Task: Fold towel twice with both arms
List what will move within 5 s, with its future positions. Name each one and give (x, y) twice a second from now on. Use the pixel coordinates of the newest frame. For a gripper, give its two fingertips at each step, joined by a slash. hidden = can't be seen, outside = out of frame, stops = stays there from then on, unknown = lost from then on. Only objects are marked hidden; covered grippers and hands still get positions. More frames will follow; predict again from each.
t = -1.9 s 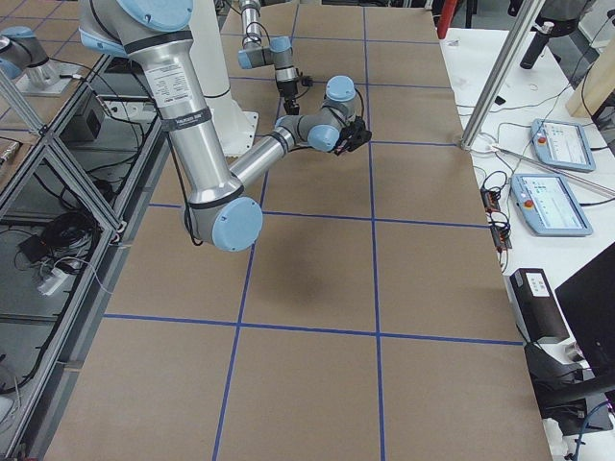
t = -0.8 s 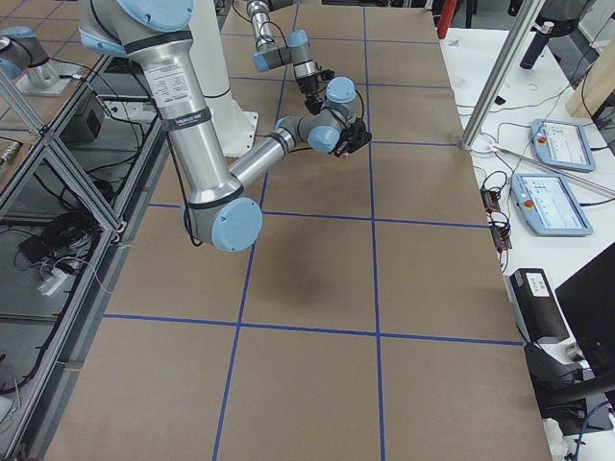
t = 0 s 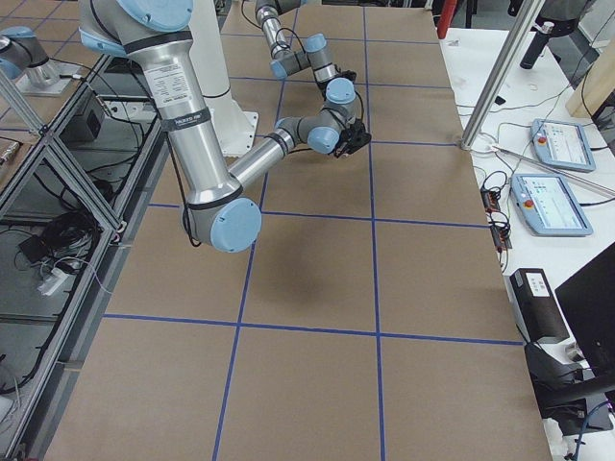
robot's left gripper: (345, 126)/(345, 126) (351, 127)/(351, 127) (354, 127)/(354, 127) (357, 125)/(357, 125) (358, 125)/(358, 125) (355, 125)/(362, 126) (350, 123)/(361, 125) (347, 126)/(358, 128) (345, 128)/(356, 130) stops

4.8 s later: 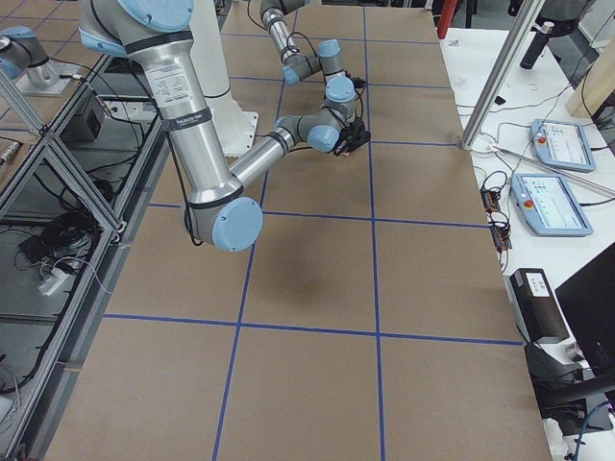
robot's left gripper: (341, 126)/(352, 129) (340, 127)/(352, 129) (340, 127)/(351, 130) (340, 127)/(351, 130) (341, 124)/(353, 126) (340, 106)/(351, 107) (336, 95)/(347, 95) stops
robot's right gripper: (355, 139)/(335, 152) (355, 138)/(335, 151) (355, 138)/(335, 150) (355, 138)/(335, 150) (355, 139)/(335, 152) (362, 138)/(343, 150) (371, 129)/(355, 144) (360, 131)/(353, 146) (357, 135)/(357, 146) stops

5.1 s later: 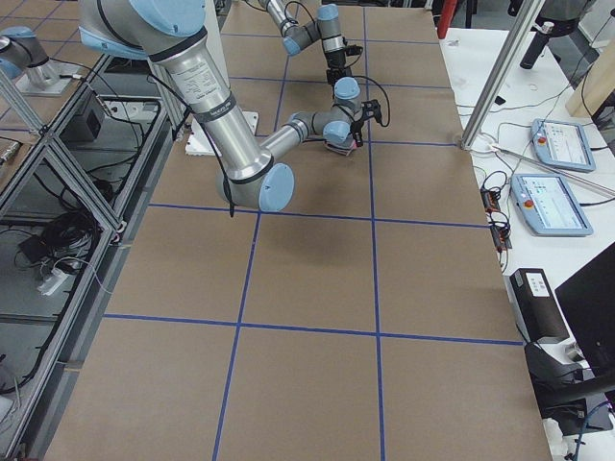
robot's right gripper: (357, 134)/(359, 144) (355, 135)/(358, 145) (357, 139)/(360, 149) (359, 143)/(360, 146) (359, 144)/(359, 144) (354, 144)/(354, 144) (352, 144)/(352, 144) (348, 147)/(348, 147) (350, 146)/(350, 146) (350, 138)/(353, 147) (344, 130)/(349, 148)

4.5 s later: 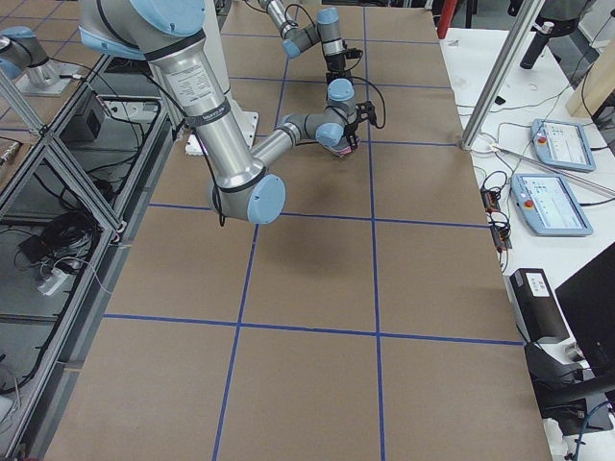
robot's right gripper: (350, 137)/(353, 148) (343, 129)/(348, 148) (339, 132)/(342, 148) (339, 137)/(341, 147) (338, 141)/(341, 151) (338, 142)/(341, 152) (339, 148)/(339, 150) (340, 149)/(340, 149) (344, 145)/(344, 146) stops

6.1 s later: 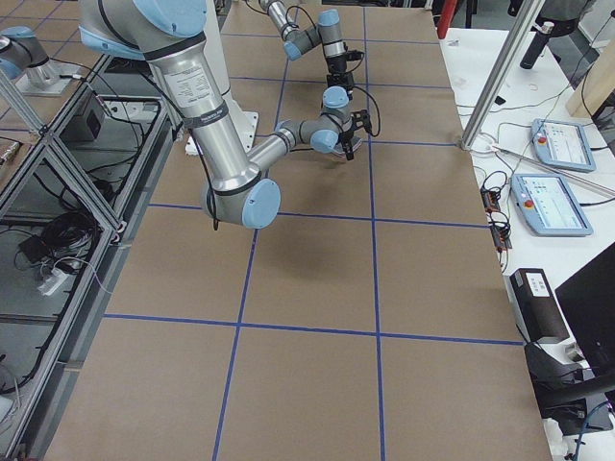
robot's left gripper: (337, 99)/(349, 100) (337, 97)/(349, 97) (339, 75)/(349, 77) (335, 41)/(335, 49) (332, 13)/(329, 22) outside/(333, 6) outside/(330, 5) outside/(330, 5) outside/(332, 4) outside outside
robot's right gripper: (346, 144)/(350, 157) (348, 136)/(352, 155) (361, 157)/(362, 178) (371, 210)/(372, 235) (371, 253)/(375, 281) (367, 261)/(374, 290) (363, 263)/(369, 293) (362, 261)/(368, 291) (359, 260)/(365, 290) (357, 266)/(362, 297) (355, 273)/(359, 305)

